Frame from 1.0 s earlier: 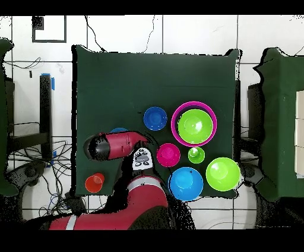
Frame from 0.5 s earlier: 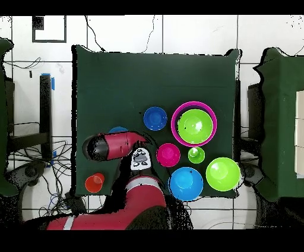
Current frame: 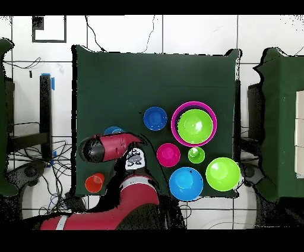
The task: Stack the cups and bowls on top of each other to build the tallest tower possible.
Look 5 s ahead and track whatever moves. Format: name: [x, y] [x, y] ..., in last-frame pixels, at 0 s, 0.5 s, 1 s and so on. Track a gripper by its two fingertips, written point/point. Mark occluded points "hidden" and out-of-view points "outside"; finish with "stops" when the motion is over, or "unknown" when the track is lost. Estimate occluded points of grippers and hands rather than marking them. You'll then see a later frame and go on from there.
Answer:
gripper: [105, 140]/[112, 145] [104, 139]/[111, 144] [103, 137]/[111, 142] [103, 135]/[111, 140] [103, 138]/[111, 143] [104, 143]/[111, 148] [103, 143]/[110, 148] [102, 143]/[109, 148] [100, 139]/[107, 144] [97, 133]/[105, 138] [97, 133]/[105, 138]

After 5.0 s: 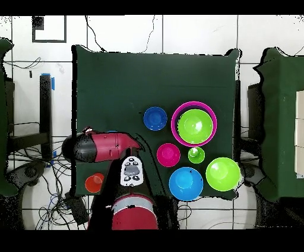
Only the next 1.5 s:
gripper: [97, 132]/[105, 138] [98, 136]/[106, 141] [99, 139]/[106, 144] [96, 144]/[103, 149]

